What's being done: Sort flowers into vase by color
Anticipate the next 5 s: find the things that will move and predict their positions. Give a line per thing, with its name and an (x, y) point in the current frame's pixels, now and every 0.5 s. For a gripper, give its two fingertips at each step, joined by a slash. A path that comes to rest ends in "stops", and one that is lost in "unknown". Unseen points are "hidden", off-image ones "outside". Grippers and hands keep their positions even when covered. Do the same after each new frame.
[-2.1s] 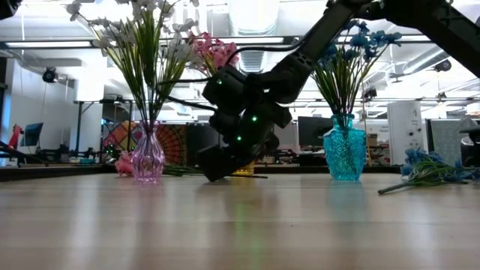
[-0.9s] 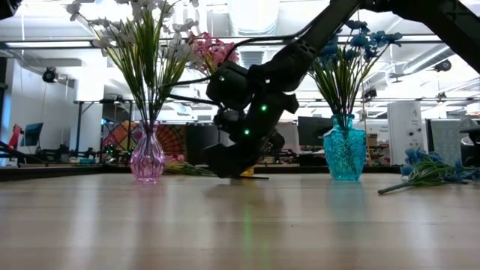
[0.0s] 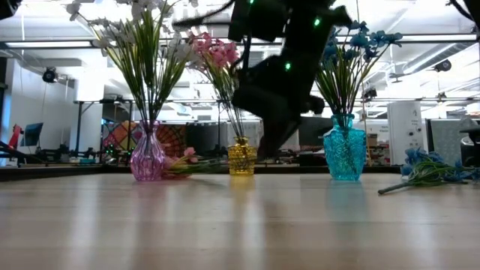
pink flower bunch: (220, 164) (223, 173) (223, 173) (223, 173) (229, 173) (241, 154) (279, 120) (326, 62) (375, 0) hidden (323, 0)
robot's right gripper: (271, 154)/(271, 154) (272, 149)/(272, 149) (222, 150)/(229, 149) (215, 182)/(226, 179) (228, 183)/(230, 182) (250, 154)/(251, 154) (280, 115)/(280, 115) (310, 48)/(310, 48) outside outside outside

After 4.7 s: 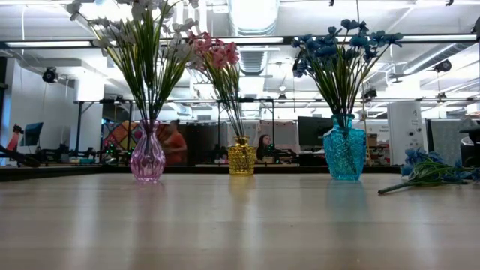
pink flower bunch: hidden (323, 0) (312, 0) (301, 0) (265, 0) (251, 0) (251, 0) (250, 0) (249, 0) (267, 0) (255, 1)

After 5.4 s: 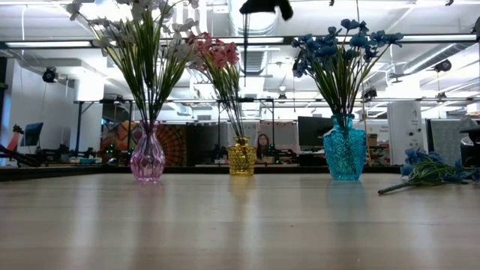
pink flower bunch: (247, 6) (249, 31) (250, 49) (249, 61) (249, 66) (248, 72) (249, 78) stops
robot's right gripper: (240, 11)/(240, 11) (245, 48)/(245, 48) (247, 59)/(247, 59) (243, 71)/(243, 71) (243, 72)/(243, 72) (241, 71)/(244, 72) (241, 75)/(247, 78) (243, 76)/(252, 80) (247, 75)/(258, 78) (247, 81)/(259, 84) (252, 82)/(263, 84)

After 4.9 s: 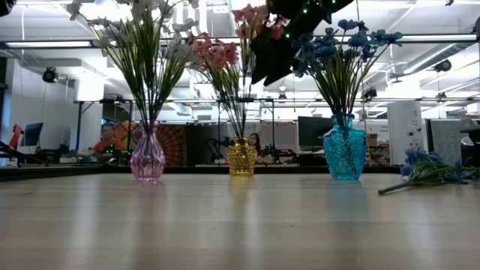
pink flower bunch: (249, 76) (247, 76) (251, 77) (247, 72) (245, 70) (245, 70) (245, 70) (245, 70) (245, 68) (245, 68) (249, 65)
robot's left gripper: outside outside outside outside outside outside outside (226, 18)/(238, 17) (226, 20)/(235, 20) (226, 20)/(226, 20) (221, 25)/(221, 25)
robot's right gripper: (252, 83)/(263, 84) (254, 81)/(263, 80) (258, 86)/(268, 85) (251, 79)/(261, 81) (251, 79)/(261, 80) (251, 79)/(260, 80) (251, 79)/(260, 80) (250, 79)/(260, 80) (249, 76)/(258, 77) (253, 80)/(262, 81) (254, 73)/(264, 75)

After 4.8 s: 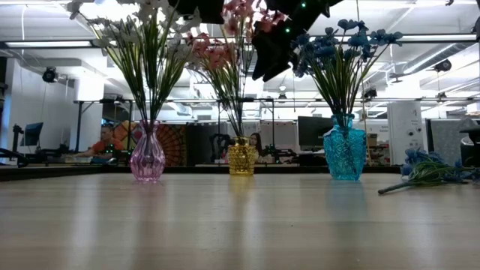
pink flower bunch: (245, 70) (254, 58) (245, 63) (246, 68) (247, 72) (246, 74) (254, 76) (260, 76) (250, 68) (248, 66) (248, 70)
robot's left gripper: (223, 22)/(224, 22) (220, 29)/(220, 29) (217, 20)/(218, 20) (212, 13)/(216, 13) outside outside (237, 16)/(243, 19) outside (233, 17)/(239, 18) (250, 34)/(257, 35) (242, 41)/(249, 43)
robot's right gripper: (254, 80)/(263, 81) (258, 62)/(268, 65) (247, 69)/(256, 73) (258, 80)/(267, 81) (252, 77)/(259, 79) (253, 73)/(257, 73) (269, 73)/(278, 67) (280, 72)/(285, 63) (262, 64)/(269, 62) (258, 61)/(266, 61) (257, 61)/(263, 63)

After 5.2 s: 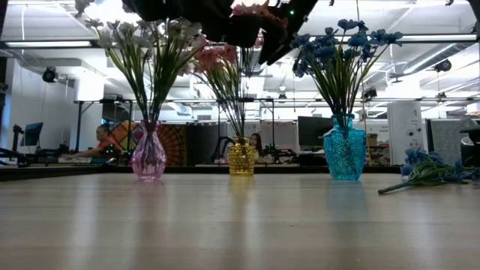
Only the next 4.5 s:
pink flower bunch: (248, 73) (247, 75) (246, 77) (246, 77) (250, 77) (263, 78) (274, 79) stops
robot's left gripper: (239, 41)/(246, 42) (234, 38)/(241, 40) (232, 38)/(239, 41) (227, 37)/(234, 40) (230, 37)/(237, 39) (225, 24)/(231, 25) outside (252, 1)/outside (258, 21)/(266, 16) (266, 28)/(274, 23)
robot's right gripper: (259, 63)/(267, 65) (266, 71)/(273, 66) (259, 82)/(266, 76) (272, 72)/(278, 63) (279, 51)/(287, 46) (286, 50)/(294, 48) (279, 47)/(287, 47) (271, 51)/(276, 51) (266, 58)/(272, 55) (266, 56)/(272, 54)

